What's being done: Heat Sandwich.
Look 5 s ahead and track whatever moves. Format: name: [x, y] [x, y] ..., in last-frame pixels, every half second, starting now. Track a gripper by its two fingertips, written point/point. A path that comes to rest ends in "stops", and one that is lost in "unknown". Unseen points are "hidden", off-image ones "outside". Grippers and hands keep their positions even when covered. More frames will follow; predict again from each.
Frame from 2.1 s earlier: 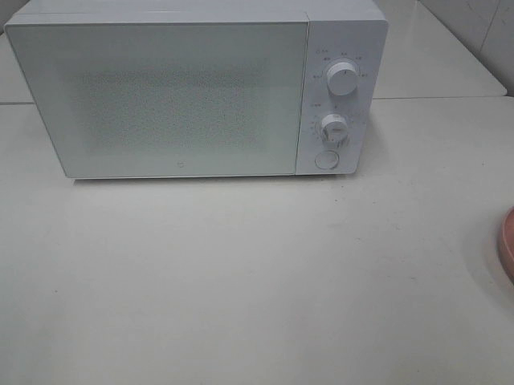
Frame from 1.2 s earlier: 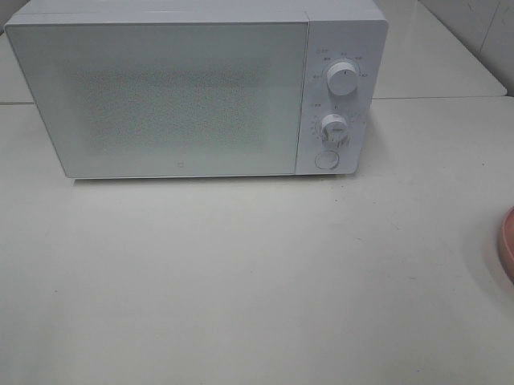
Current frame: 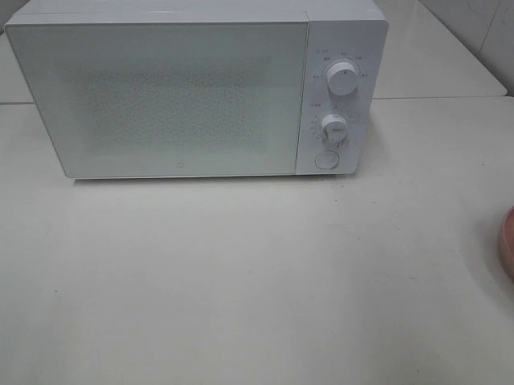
black robot gripper: outside outside outside [407, 144]/[416, 142] [389, 152]/[397, 149] [370, 159]/[378, 157] [352, 166]/[359, 164] [367, 168]/[372, 174] [369, 190]/[372, 198] [364, 197]/[366, 206] [347, 180]/[349, 187]

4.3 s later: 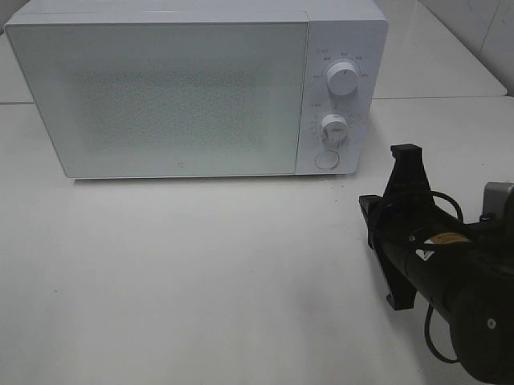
white microwave door: [170, 101] [170, 101] [170, 101] [169, 105] [165, 115] [161, 124] [141, 144] [94, 180] [85, 188] stops
black robot gripper: [370, 204]/[373, 213] [354, 186]/[356, 195] [337, 169]/[339, 176] [326, 158]/[328, 165] [325, 158]/[327, 164] [324, 157]/[325, 163] [323, 156]/[325, 163] [324, 156]/[325, 163] [328, 153]/[329, 160] [334, 162]/[337, 169] [331, 185]/[336, 191]

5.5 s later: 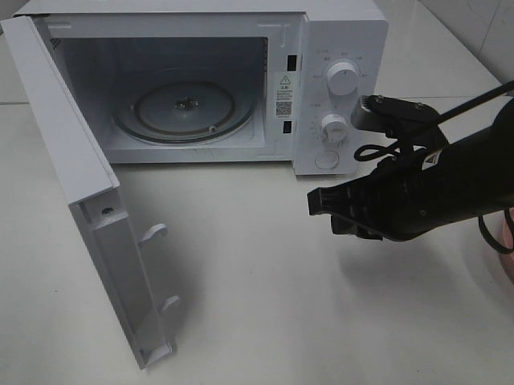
black robot gripper: [335, 229]/[353, 226] [357, 264]/[372, 258] [395, 275]/[408, 268] [456, 255]/[468, 246] [480, 260]/[504, 244] [477, 274]/[512, 252] [475, 279]/[512, 256] [506, 279]/[512, 266] [511, 280]/[512, 271] [510, 287]/[512, 277] [511, 287]/[512, 277]

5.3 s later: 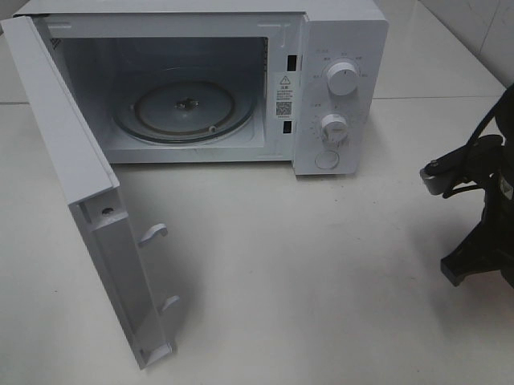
pink plate with sandwich: hidden hidden [490, 263] [442, 263] [390, 252] [344, 245] [321, 239] [304, 232] [293, 221] [266, 198] [237, 179]
black robot gripper: [512, 286]/[512, 277] [491, 296]/[494, 285] [470, 306]/[474, 294] [437, 329]/[440, 314] [406, 329]/[406, 314] [382, 324]/[384, 308] [373, 307]/[376, 292] [368, 289]/[371, 274] [357, 274]/[359, 260] [322, 249]/[325, 235] [287, 225]/[290, 213]

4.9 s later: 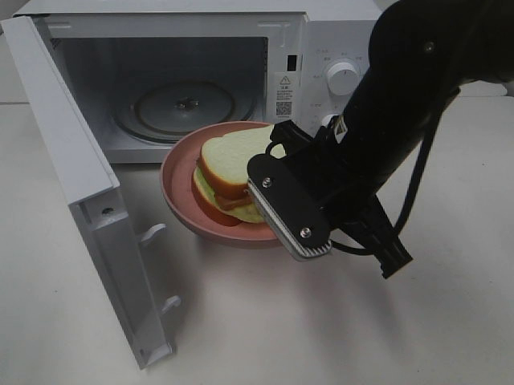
pink plate with sandwich: [243, 183] [219, 165] [201, 151] [188, 139] [179, 126] [175, 117] [179, 114] [182, 111] stops
black robot gripper: [294, 229]/[296, 217] [265, 207]/[268, 196] [243, 190]/[245, 179] [223, 176]/[226, 165] [208, 162]/[210, 152] [199, 152]/[201, 142] [200, 146]/[201, 136] [201, 141]/[202, 131] [197, 142]/[197, 126] [195, 147]/[195, 122] [196, 148]/[196, 121]

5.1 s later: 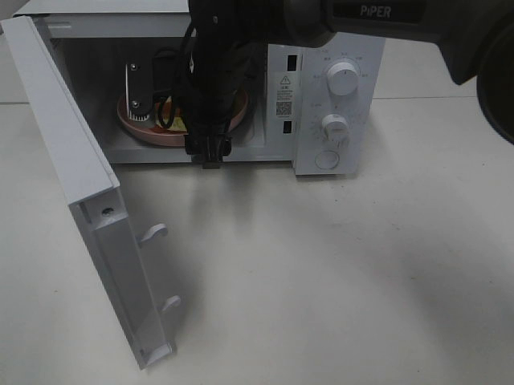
black robot gripper: [196, 148]/[196, 121] [199, 153]/[199, 124] [221, 175]/[222, 144] [251, 202]/[254, 167] [288, 225]/[294, 189] [341, 240]/[356, 205] [412, 248]/[443, 215] outside outside outside outside

